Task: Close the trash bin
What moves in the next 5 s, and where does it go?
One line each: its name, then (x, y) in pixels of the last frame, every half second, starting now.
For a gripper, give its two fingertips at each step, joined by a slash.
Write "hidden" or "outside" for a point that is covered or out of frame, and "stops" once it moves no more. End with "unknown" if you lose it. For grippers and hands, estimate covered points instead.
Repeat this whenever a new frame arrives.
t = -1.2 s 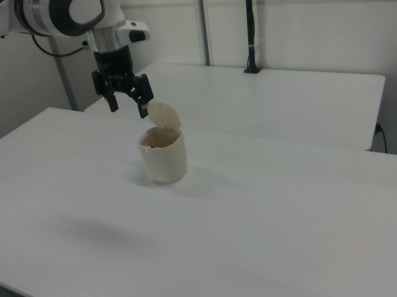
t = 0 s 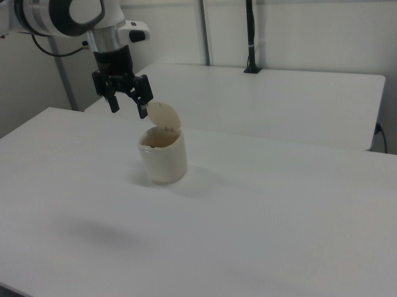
cream trash bin lid: (164, 116) (164, 116) (164, 116) (164, 116) (164, 116) (164, 116) (164, 116) (162, 125) (160, 134) stops
gripper: (144, 116)/(118, 111) (136, 119)/(129, 118) (140, 115)/(140, 115) (153, 94)/(153, 94) (161, 74)/(161, 74) (163, 83)/(163, 83) (166, 95)/(166, 95) (162, 114)/(162, 114) (159, 135)/(158, 135) (159, 140)/(159, 140) (153, 131)/(153, 131)

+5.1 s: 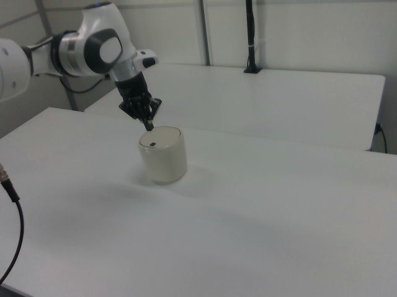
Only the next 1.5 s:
gripper: (152, 129)/(152, 129) (144, 120)/(144, 120) (138, 121)/(137, 121) (143, 122)/(129, 121)

